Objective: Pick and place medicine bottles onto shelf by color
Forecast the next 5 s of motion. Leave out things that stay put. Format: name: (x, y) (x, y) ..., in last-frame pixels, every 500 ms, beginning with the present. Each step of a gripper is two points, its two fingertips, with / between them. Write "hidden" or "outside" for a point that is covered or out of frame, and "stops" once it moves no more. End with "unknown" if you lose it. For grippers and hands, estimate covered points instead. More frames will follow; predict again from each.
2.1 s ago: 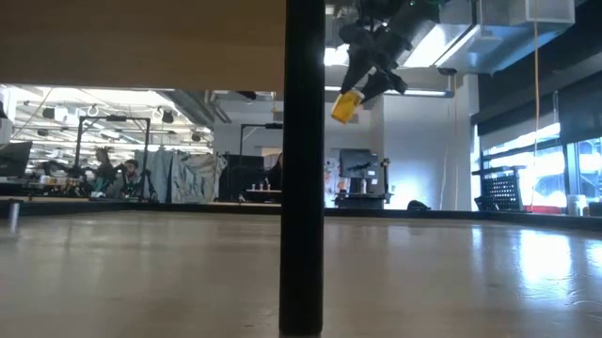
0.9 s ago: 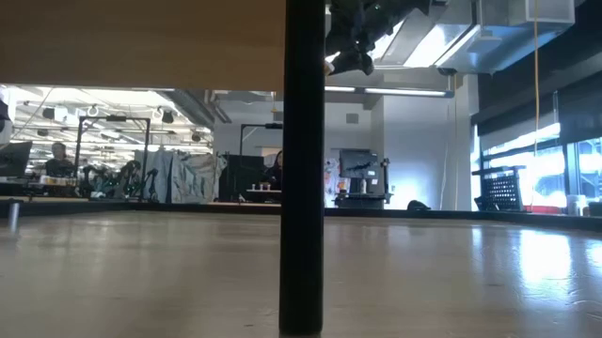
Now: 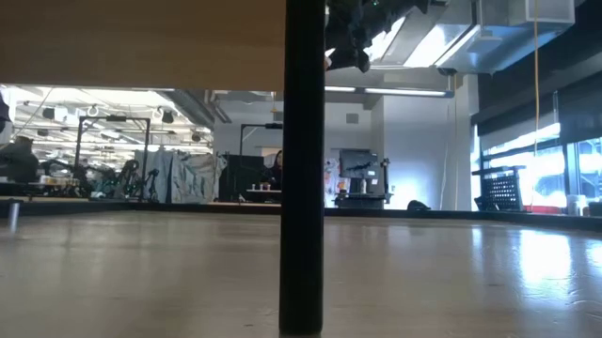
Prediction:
right gripper: (315, 54)/(325, 70) (315, 54)/(325, 69) (315, 53)/(325, 69) (315, 53)/(325, 69) (315, 53)/(325, 69) (316, 52)/(326, 68) (315, 47)/(326, 66) (325, 32)/(330, 51) (341, 16)/(340, 34) (346, 14)/(348, 26) (345, 15)/(347, 25)

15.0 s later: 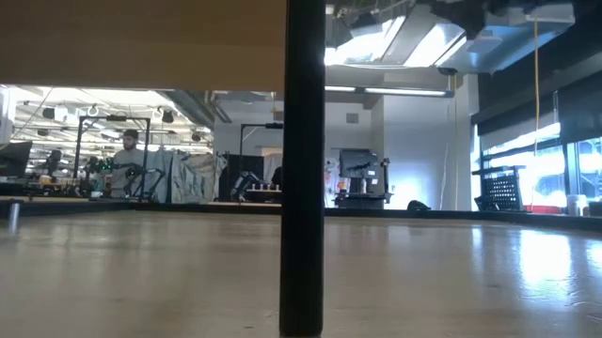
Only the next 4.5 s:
right gripper: (441, 0)/(430, 9) (486, 3)/(472, 32) (497, 17)/(480, 45) (493, 31)/(475, 56) (478, 62)/(461, 83) (474, 76)/(458, 94) (474, 81)/(457, 98) stops

